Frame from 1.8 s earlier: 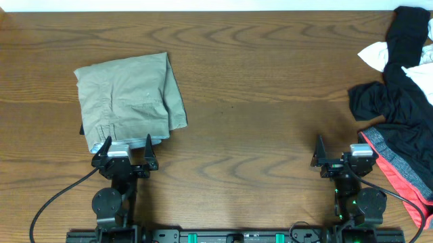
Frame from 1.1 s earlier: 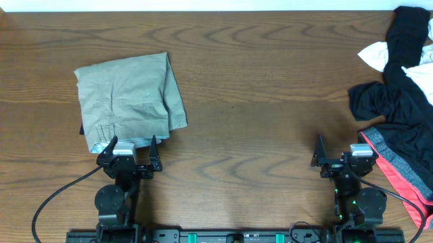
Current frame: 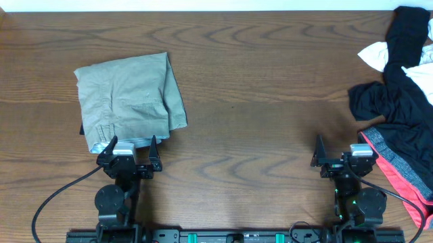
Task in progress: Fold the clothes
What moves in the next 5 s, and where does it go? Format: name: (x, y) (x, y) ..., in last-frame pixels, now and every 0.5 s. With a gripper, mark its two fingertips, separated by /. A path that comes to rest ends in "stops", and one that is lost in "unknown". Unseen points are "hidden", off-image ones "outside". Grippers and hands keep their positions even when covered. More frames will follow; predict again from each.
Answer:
black leggings with red waistband: (404, 120) (404, 120) (404, 120) (404, 120) (404, 120) (404, 120) (404, 120) (404, 120) (392, 114) (335, 85) (320, 86)
robot's left gripper: (118, 136)/(154, 137) (118, 136)/(154, 137) (118, 136)/(154, 137) (119, 137)/(154, 137) (115, 128)/(151, 127) (125, 118)/(159, 115) (128, 119)/(161, 116) stops
robot's right gripper: (319, 136)/(357, 135) (319, 136)/(357, 135) (319, 136)/(357, 135) (319, 135)/(356, 135) (336, 125)/(375, 131) (331, 111)/(368, 117) (357, 131)/(391, 143) (361, 130)/(384, 139) (358, 122)/(358, 122) (279, 70)/(280, 70) (237, 74)/(237, 74)

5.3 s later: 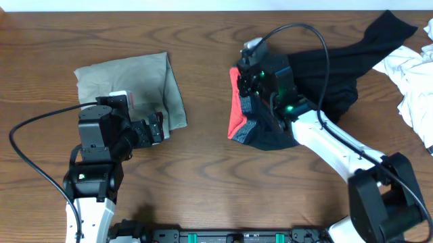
black leggings with red waistband: (311, 86) (308, 86) (308, 86) (308, 86) (308, 86) (308, 86) (308, 86) (308, 86) (308, 86) (308, 86) (300, 83)
folded khaki shorts stack: (129, 101) (129, 101) (129, 101) (128, 101) (121, 101) (102, 101) (92, 101) stops
robot's left gripper: (128, 117)/(161, 114) (138, 118)/(169, 116) (175, 102)/(181, 103) (193, 102)/(194, 102) (168, 104)/(169, 104) (135, 101)/(136, 101) (114, 92)/(128, 89) (171, 96)/(201, 100) (221, 130)/(247, 139) (241, 133)/(242, 134) (203, 110)/(204, 110)
robot's right gripper: (236, 63)/(241, 61) (228, 76)/(257, 67) (271, 82)/(299, 78) (273, 89)/(297, 85) (272, 92)/(296, 88) (272, 94)/(296, 91) (271, 94)/(296, 90) (294, 93)/(325, 93) (303, 96)/(336, 98) (304, 98)/(335, 99) (305, 100)/(335, 102)

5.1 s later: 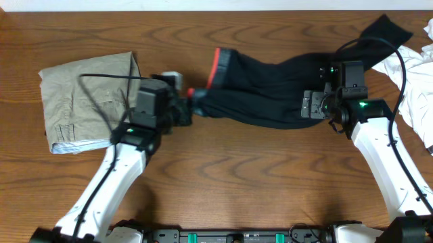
black leggings with red waistband: (298, 82) (284, 82) (283, 82) (285, 85) (293, 94) (285, 100) stops
robot's left gripper: (188, 101)/(188, 101) (171, 96)/(172, 96) stops
robot's right gripper: (304, 101)/(335, 103) (301, 115)/(333, 116) (293, 113)/(319, 114) (310, 123)/(310, 123) (320, 88)/(336, 88) (319, 125)/(338, 126) (316, 138)/(338, 143) (334, 142)/(337, 142) (408, 111)/(428, 119) (347, 138)/(364, 147) (344, 145)/(344, 145)

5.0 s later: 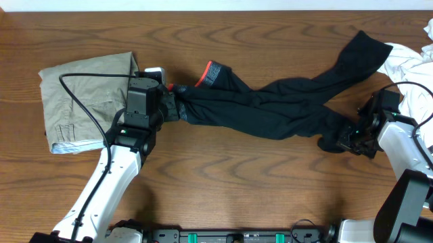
robot's left gripper: (168, 94)/(169, 94) (168, 95)/(169, 95) (168, 95)/(169, 95) (168, 95)/(169, 95) (167, 104)/(169, 104) (162, 105)/(174, 104) (165, 123)/(181, 123) (162, 129)/(184, 128) (165, 129)/(186, 128) (181, 131)/(181, 131) (178, 132)/(179, 132)
robot's right gripper: (344, 145)/(344, 145) (420, 91)/(432, 96) (391, 125)/(416, 135) (381, 110)/(405, 120) (390, 117)/(412, 130) (381, 120)/(402, 133) (379, 118)/(400, 130) (383, 111)/(404, 123) (385, 112)/(402, 121) (392, 117)/(392, 117) (376, 124)/(376, 124)

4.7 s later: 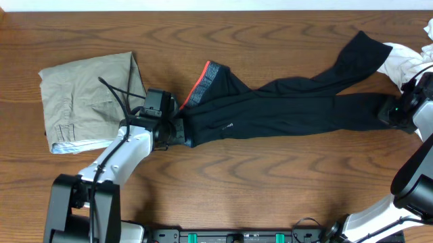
black leggings with red waistband: (281, 103) (279, 106) (277, 111) (276, 113) (276, 113) (276, 113) (272, 110) (266, 98) (260, 89) stops
robot's left gripper: (180, 135)/(181, 135) (178, 140)/(178, 140) (170, 153)/(183, 152) (172, 86)/(191, 87) (184, 98)/(203, 99) (193, 91)/(206, 93) (193, 72)/(194, 72) (175, 50)/(176, 50) (170, 46)/(170, 46) (170, 48)/(170, 49) (170, 49)/(170, 50)
robot's right gripper: (385, 117)/(385, 117) (370, 135)/(370, 135) (402, 145)/(402, 145) (375, 114)/(375, 114) (361, 112)/(361, 112) (361, 113)/(361, 113) (363, 109)/(363, 109) (367, 104)/(367, 104) (376, 71)/(383, 73) (358, 71)/(373, 76) (359, 59)/(364, 60)

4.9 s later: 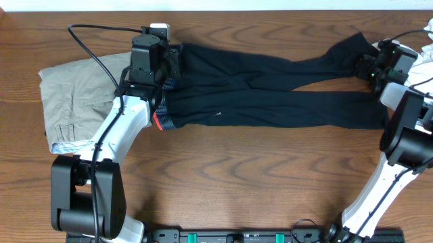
black leggings with red waistband: (260, 89) (259, 88) (257, 76) (256, 78) (254, 81) stops
robot's left gripper: (170, 49)/(170, 49) (167, 40)/(168, 40) (155, 31)/(156, 31) (150, 30)/(151, 30) (156, 47)/(157, 47) (156, 50)/(157, 50) stops
robot's right gripper: (357, 59)/(371, 62) (365, 61)/(365, 61) (420, 33)/(420, 33) (420, 33)/(422, 34) (393, 53)/(410, 59) (377, 57)/(388, 60) (362, 58)/(372, 60) (361, 58)/(372, 60) (363, 62)/(363, 62) (400, 26)/(400, 26) (366, 63)/(377, 66)

